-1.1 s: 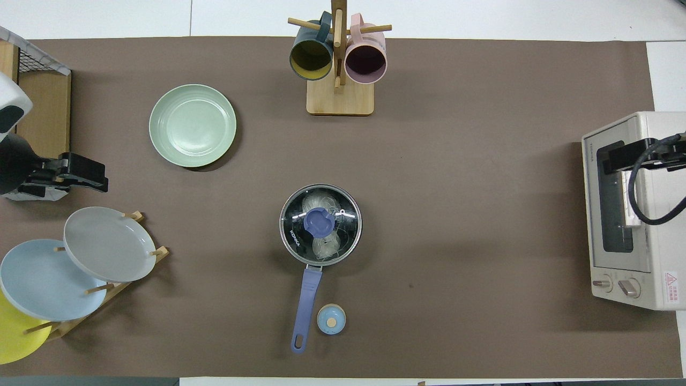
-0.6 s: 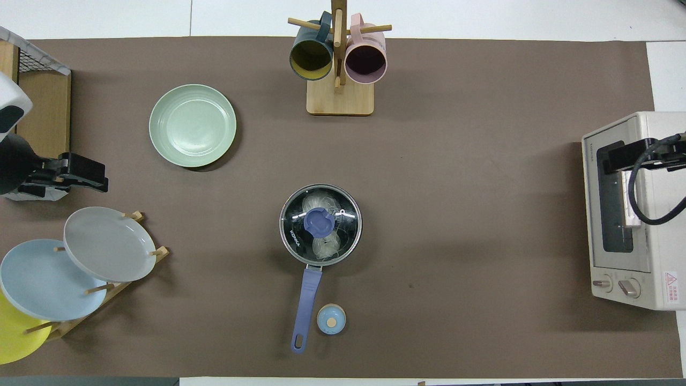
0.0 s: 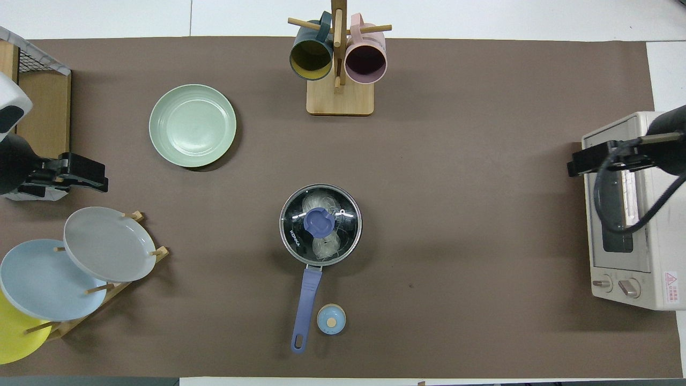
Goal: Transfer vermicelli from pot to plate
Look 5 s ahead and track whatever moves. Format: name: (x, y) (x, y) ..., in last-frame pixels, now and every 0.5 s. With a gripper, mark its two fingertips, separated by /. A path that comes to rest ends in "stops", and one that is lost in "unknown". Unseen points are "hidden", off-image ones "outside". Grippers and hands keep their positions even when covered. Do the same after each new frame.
glass lid with blue knob: (320, 223) (320, 223) (320, 223) (320, 223) hidden hidden hidden (433, 170) (482, 174) (481, 190) (488, 195)
robot's left gripper: (100, 183)/(40, 189) (100, 183)/(40, 189) (100, 183)/(40, 189) (100, 183)/(40, 189) (100, 183)/(40, 189) (100, 183)/(40, 189) (100, 184)/(40, 189) (111, 187)/(50, 190) (251, 199)/(200, 196) (331, 209)/(290, 206) (338, 217)/(300, 214)
robot's right gripper: (600, 166)/(544, 169) (453, 183)/(399, 182) (348, 198)/(299, 195) (337, 218)/(293, 219) (337, 222)/(303, 223) (335, 222)/(305, 223) (370, 189)/(338, 192) (457, 159)/(427, 166) (507, 163)/(479, 171) (500, 185)/(475, 194) (510, 187)/(480, 197)

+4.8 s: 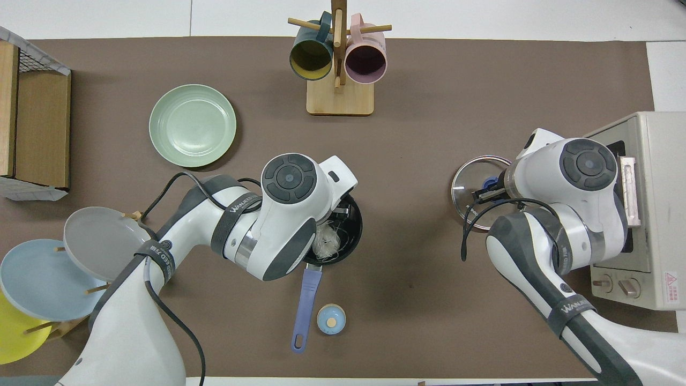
white vermicelli bundle: (323, 224) (323, 224) (312, 221) (246, 191) (188, 150) (184, 133) (190, 132) stops
robot's left gripper: (338, 215)/(299, 211) (333, 218)/(307, 215) (318, 212)/(311, 212) (228, 169)/(219, 169) (159, 125)/(152, 125) (185, 121)/(179, 121) (188, 121)/(181, 121) (175, 117)/(136, 116) (105, 143)/(48, 145) (74, 181)/(13, 186) (84, 184)/(23, 189)
robot's right gripper: (507, 186)/(481, 195) (520, 181)/(481, 194) (574, 162)/(524, 172) (617, 174)/(558, 178) (642, 182)/(582, 183) (643, 180)/(583, 180) (646, 179)/(586, 179) (665, 181)/(605, 178) (662, 180)/(602, 178) (660, 177)/(601, 179) (648, 180)/(588, 185)

